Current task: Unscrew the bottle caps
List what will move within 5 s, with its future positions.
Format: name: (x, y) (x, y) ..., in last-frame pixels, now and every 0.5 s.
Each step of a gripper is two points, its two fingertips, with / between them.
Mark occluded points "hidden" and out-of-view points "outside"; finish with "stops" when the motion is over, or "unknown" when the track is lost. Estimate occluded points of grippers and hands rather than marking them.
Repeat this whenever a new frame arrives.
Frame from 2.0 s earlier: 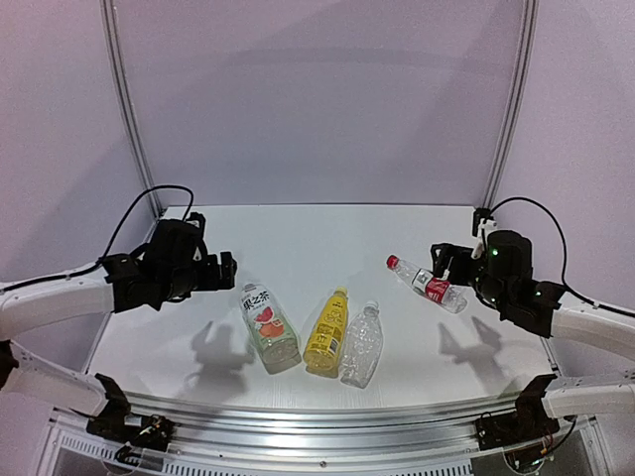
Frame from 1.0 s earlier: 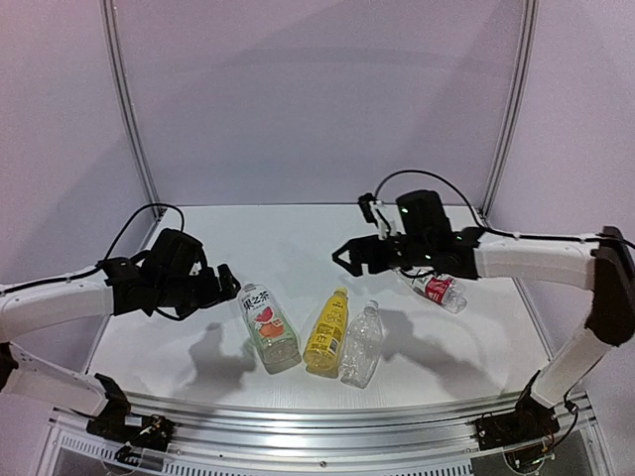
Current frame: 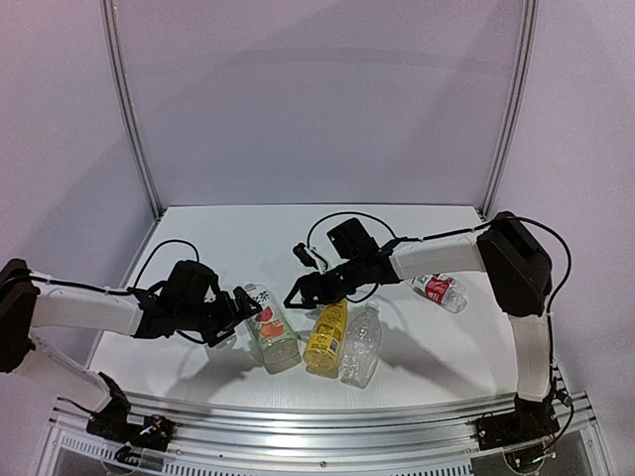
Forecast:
large clear fruit tea bottle: (269, 325) (268, 325) (268, 323) (262, 318) (255, 312) (256, 313) (265, 322) (266, 325) (261, 323) stops
blue and white bottle cap: (249, 288) (249, 288) (243, 286) (244, 277) (248, 267) (263, 267) (293, 283) (307, 288) (303, 287) (303, 290) (304, 292)
yellow bottle with yellow cap: (327, 332) (323, 345) stops
left gripper: (262, 309)/(239, 289) (269, 303)/(242, 287) (269, 311)/(238, 294) (264, 305)/(233, 292) (260, 298)/(228, 287) (262, 304)/(232, 291) (275, 326)/(248, 304) (279, 337)/(253, 311) (275, 337)/(249, 311) stops
right gripper: (308, 308)/(284, 304) (298, 320)/(276, 317) (290, 320)/(270, 318) (298, 314)/(277, 311) (307, 306)/(285, 303) (314, 298)/(295, 295) (318, 291)/(306, 286) (319, 286)/(311, 281) (313, 285)/(307, 278) (311, 288)/(303, 282) (304, 298)/(298, 290)

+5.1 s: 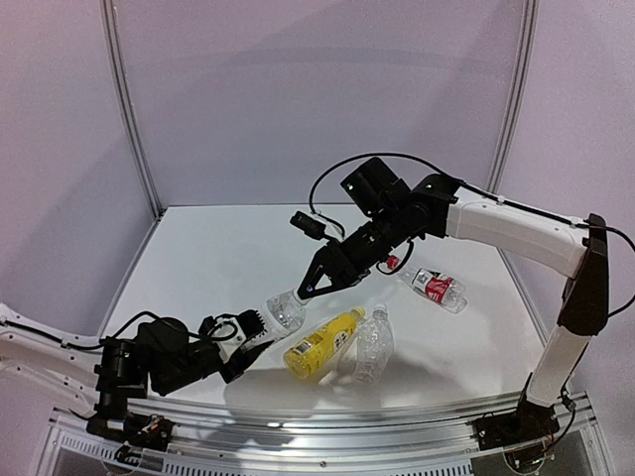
large clear fruit tea bottle: (260, 326) (260, 343) (259, 354) (254, 327) (265, 333) (259, 328) (255, 325) (259, 328) (266, 342) (260, 326) (262, 332)
blue and white bottle cap: (304, 293) hidden hidden (296, 291) (312, 314) (306, 307) (304, 303) (308, 311) (317, 336) (310, 308) (315, 316)
left gripper: (274, 341)/(247, 313) (266, 360)/(248, 331) (260, 373)/(247, 343) (263, 345)/(239, 317) (271, 351)/(258, 324) (268, 346)/(255, 320) (264, 343)/(253, 317) (267, 348)/(257, 320) (274, 364)/(268, 333) (266, 346)/(256, 319) (274, 353)/(260, 325)
right gripper: (303, 299)/(298, 292) (303, 330)/(299, 320) (302, 350)/(302, 335) (301, 292)/(323, 251) (310, 303)/(291, 292) (301, 313)/(289, 305) (303, 313)/(297, 305) (309, 322)/(304, 313) (318, 344)/(319, 324) (360, 262)/(384, 211) (333, 320)/(320, 312)

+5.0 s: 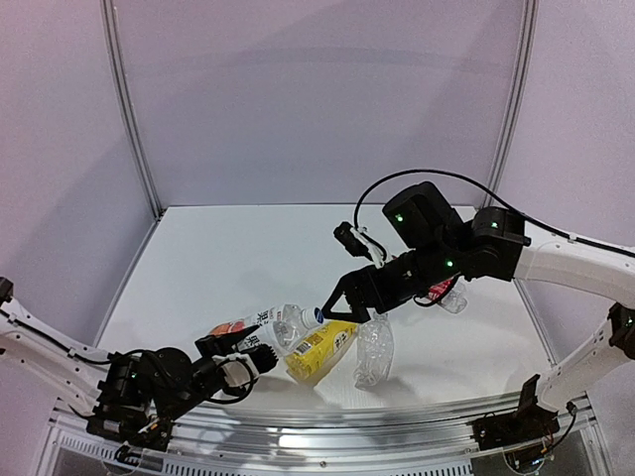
large clear fruit tea bottle: (262, 332) (261, 331) (259, 330) (259, 330) (276, 344) (279, 353) (263, 330) (260, 330) (259, 330) (260, 329) (265, 331)
blue and white bottle cap: (315, 316) (314, 315) (311, 314) (311, 314) (330, 331) (334, 347) (316, 314) (314, 314) (314, 314) (316, 314) (320, 316)
left gripper: (274, 353)/(260, 325) (273, 352)/(259, 324) (271, 350)/(257, 322) (271, 350)/(258, 322) (277, 364)/(272, 333) (279, 374)/(277, 342) (272, 350)/(260, 323) stops
right gripper: (333, 320)/(320, 312) (314, 333)/(305, 326) (312, 327)/(305, 319) (312, 322)/(306, 314) (331, 342)/(330, 319) (337, 358)/(331, 335) (333, 323)/(337, 291) (322, 326)/(314, 316) (311, 335)/(302, 327) (313, 325)/(307, 317) (318, 322)/(313, 311)

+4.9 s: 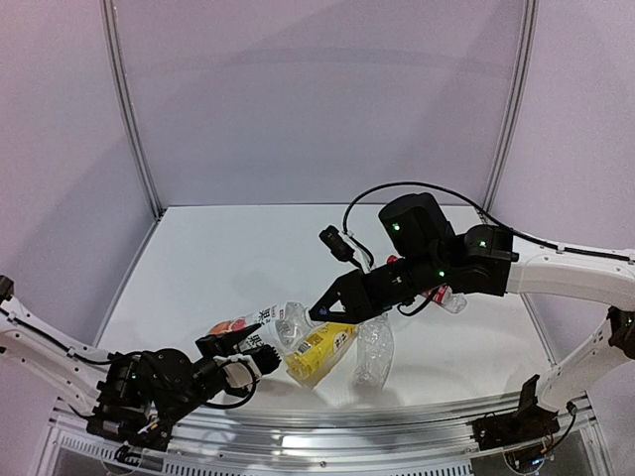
large clear fruit tea bottle: (262, 330) (284, 339) (259, 326) (234, 312) (213, 300) (209, 298) (210, 298) (218, 302) (230, 310) (241, 320) (240, 321)
blue and white bottle cap: (316, 315) (340, 317) hidden hidden hidden hidden hidden (417, 336) stops
left gripper: (275, 353)/(262, 323) (278, 355)/(272, 326) (259, 339)/(243, 315) (240, 323)/(214, 304) (224, 309)/(190, 295) (220, 306)/(186, 294) (221, 307)/(187, 294) (229, 310)/(194, 296) (239, 318)/(205, 302) (250, 329)/(218, 309) (248, 330)/(217, 310)
right gripper: (315, 321)/(309, 312) (337, 326)/(338, 305) (369, 326)/(365, 305) (401, 326)/(392, 307) (425, 327)/(414, 310) (419, 338)/(409, 324) (415, 340)/(404, 327) (393, 304)/(371, 290) (309, 310)/(293, 301) (269, 273)/(265, 264) (263, 276)/(257, 268)

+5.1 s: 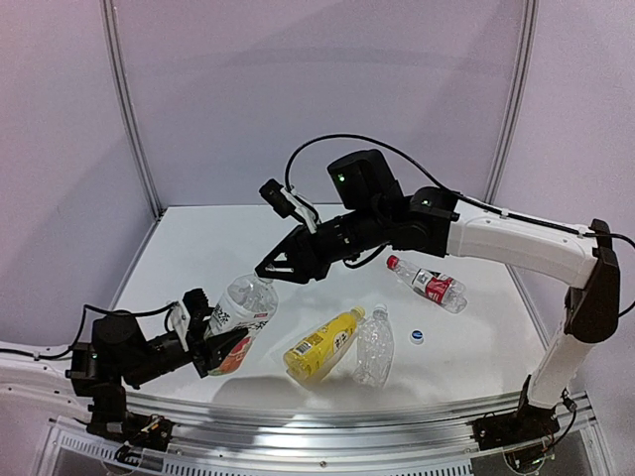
large clear fruit tea bottle: (239, 321) (238, 321) (245, 282) (274, 257) (310, 236) (322, 240) (324, 242) (321, 241) (318, 244) stops
left gripper: (248, 330)/(216, 310) (248, 330)/(216, 310) (243, 317)/(207, 288) (240, 312)/(202, 283) (236, 309)/(198, 282) (236, 309)/(197, 282) (236, 308)/(197, 282) (236, 307)/(197, 282) (236, 307)/(197, 282) (243, 307)/(204, 281) (262, 307)/(224, 280)
right gripper: (261, 277)/(255, 269) (257, 281)/(251, 273) (250, 245)/(244, 238) (279, 222)/(270, 215) (317, 204)/(307, 197) (329, 206)/(320, 200) (332, 207)/(322, 202) (330, 207)/(319, 202) (327, 207)/(313, 202) (335, 207)/(318, 202) (364, 224)/(345, 216)

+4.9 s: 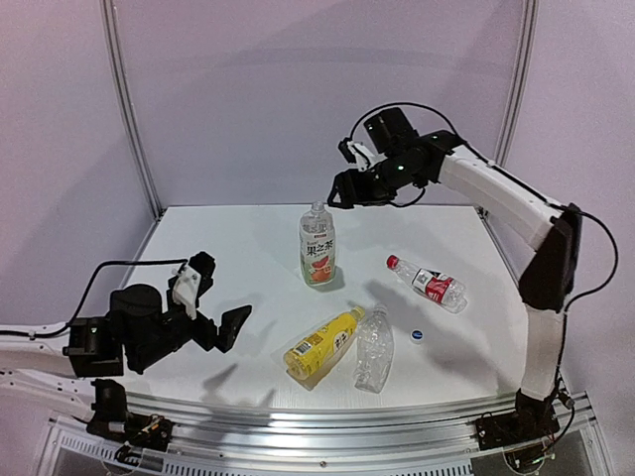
yellow bottle with yellow cap: (323, 343) (323, 343) (323, 343) (320, 338) (322, 343) (300, 338) (290, 356) (292, 352) (291, 348) (287, 354) (284, 358)
left gripper: (251, 307)/(212, 281) (292, 309)/(258, 285) (332, 317)/(310, 300) (330, 351)/(310, 326) (331, 354)/(313, 332) (297, 361)/(282, 334) (280, 379)/(268, 349) (282, 372)/(269, 343) (282, 371)/(269, 339) (280, 377)/(267, 344) (278, 382)/(266, 347)
right gripper: (345, 208)/(327, 203) (396, 256)/(375, 242) (415, 288)/(394, 266) (415, 291)/(393, 269) (414, 292)/(392, 271) (409, 297)/(383, 277) (382, 312)/(360, 303) (360, 328)/(346, 323) (347, 337)/(340, 330) (337, 343)/(335, 332) (330, 348)/(332, 333)

